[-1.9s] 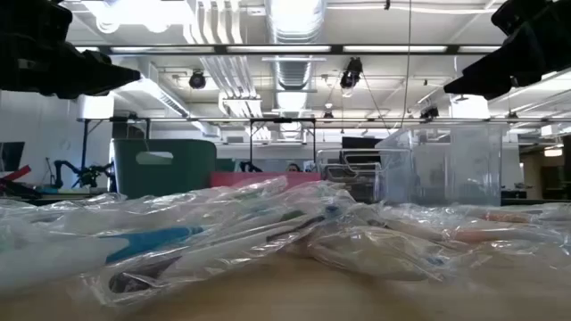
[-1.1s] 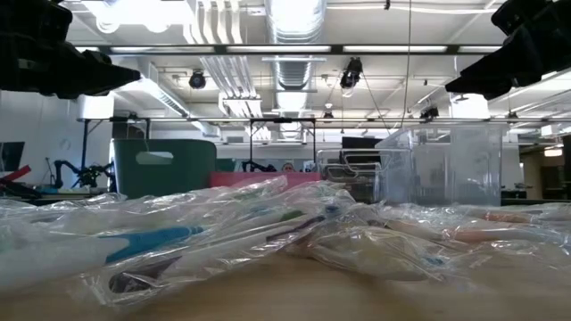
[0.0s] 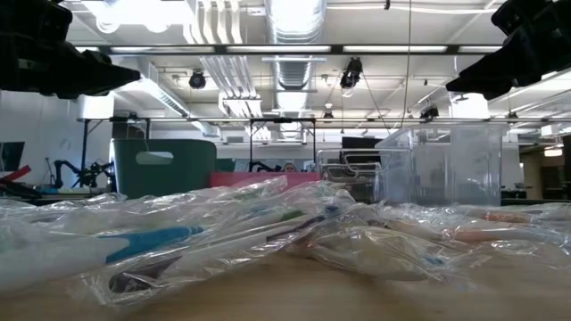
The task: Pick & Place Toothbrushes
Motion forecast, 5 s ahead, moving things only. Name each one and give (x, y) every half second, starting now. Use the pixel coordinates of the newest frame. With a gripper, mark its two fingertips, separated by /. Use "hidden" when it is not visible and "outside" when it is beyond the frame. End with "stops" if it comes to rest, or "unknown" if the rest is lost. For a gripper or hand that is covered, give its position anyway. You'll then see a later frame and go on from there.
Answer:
robot's right gripper: (460, 78)/(447, 89) (462, 77)/(446, 90) (463, 76)/(445, 91) (463, 76)/(445, 91) (462, 77)/(446, 90) (460, 77)/(446, 86) outside/(436, 10) outside outside outside/(377, 16) (455, 104)/(468, 104)

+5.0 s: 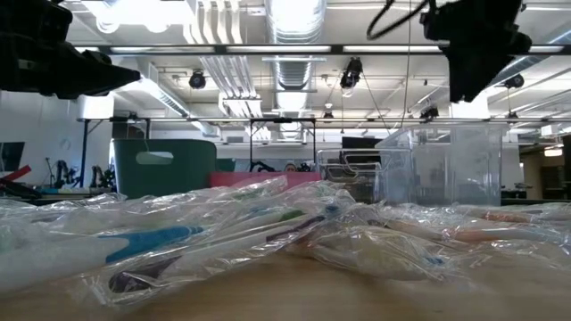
robot's right gripper: (455, 104)/(468, 104) (472, 132)/(488, 131) (461, 156)/(480, 157) (448, 157)/(466, 161) (453, 162)/(470, 165) (472, 193)/(494, 194) (477, 217)/(495, 218) (484, 219)/(495, 219) (489, 220)/(489, 220) (489, 220)/(491, 220) (478, 212)/(485, 213)

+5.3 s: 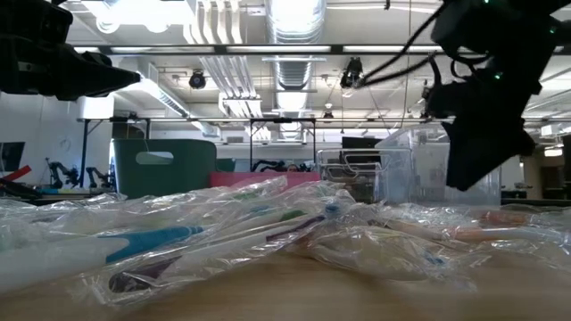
green and white wrapped toothbrush: (477, 211) (477, 211) (477, 211) (477, 211) (478, 212) (479, 213) (479, 212) (478, 210) (458, 155) (407, 104) (407, 95)
robot's right gripper: (448, 184)/(458, 188) (411, 142)/(421, 151) (402, 130)/(408, 139) (401, 188)/(407, 191) (402, 222)/(411, 224) (418, 225)/(426, 225) (421, 225)/(422, 225) (417, 205)/(417, 205) (389, 142)/(389, 142) (370, 73)/(370, 73) (389, 78)/(389, 78)

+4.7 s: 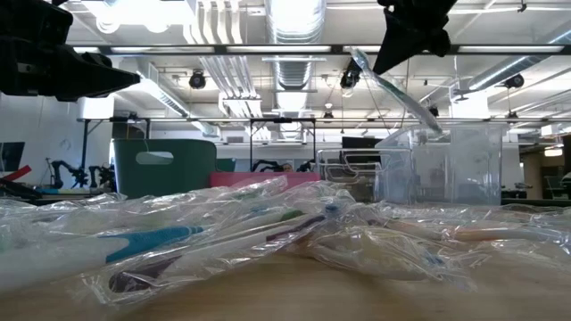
green and white wrapped toothbrush: (397, 93) (413, 97) (411, 87) (413, 93) (418, 123) (424, 153) (433, 189) (434, 198) stops
robot's right gripper: (377, 73)/(377, 73) (396, 80)/(396, 80) (394, 55)/(394, 55) (404, 82)/(404, 82) (409, 114)/(409, 114) (413, 134)/(413, 134) (425, 149)/(425, 149) (427, 149)/(427, 149) (423, 118)/(423, 118) (409, 90)/(409, 90) (394, 88)/(394, 88)

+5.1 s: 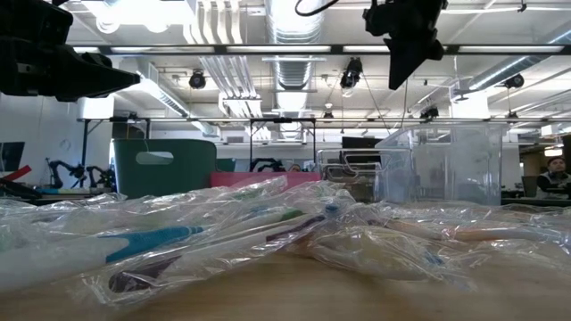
orange and white wrapped toothbrush: (517, 218) (517, 218) (517, 218) (517, 218) (517, 218) (517, 218) (517, 218) (514, 211) (494, 173) (475, 136) (393, 61)
robot's right gripper: (393, 90)/(393, 90) (407, 99)/(407, 99) (471, 128)/(471, 128) (487, 147)/(488, 146) (477, 169)/(484, 168) (485, 197)/(495, 194) (492, 219)/(500, 216) (497, 220)/(499, 220) (503, 206)/(504, 206) (450, 137)/(450, 137) (380, 62)/(380, 63)

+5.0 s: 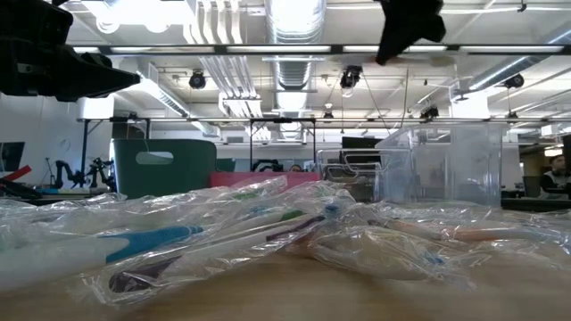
orange and white wrapped toothbrush: (393, 61) (375, 57) (371, 70) (364, 75) (357, 104) (352, 134) (350, 157) (349, 167) (348, 174) (349, 181) (350, 185)
robot's right gripper: (380, 62)/(380, 63) (365, 61)/(366, 61) (365, 71)/(366, 71) (357, 73)/(358, 73) (352, 106)/(353, 106) (345, 138)/(346, 138) (344, 155)/(345, 155) (346, 175)/(347, 175) (346, 174)/(348, 174) (344, 175)/(351, 173) (340, 153)/(350, 153)

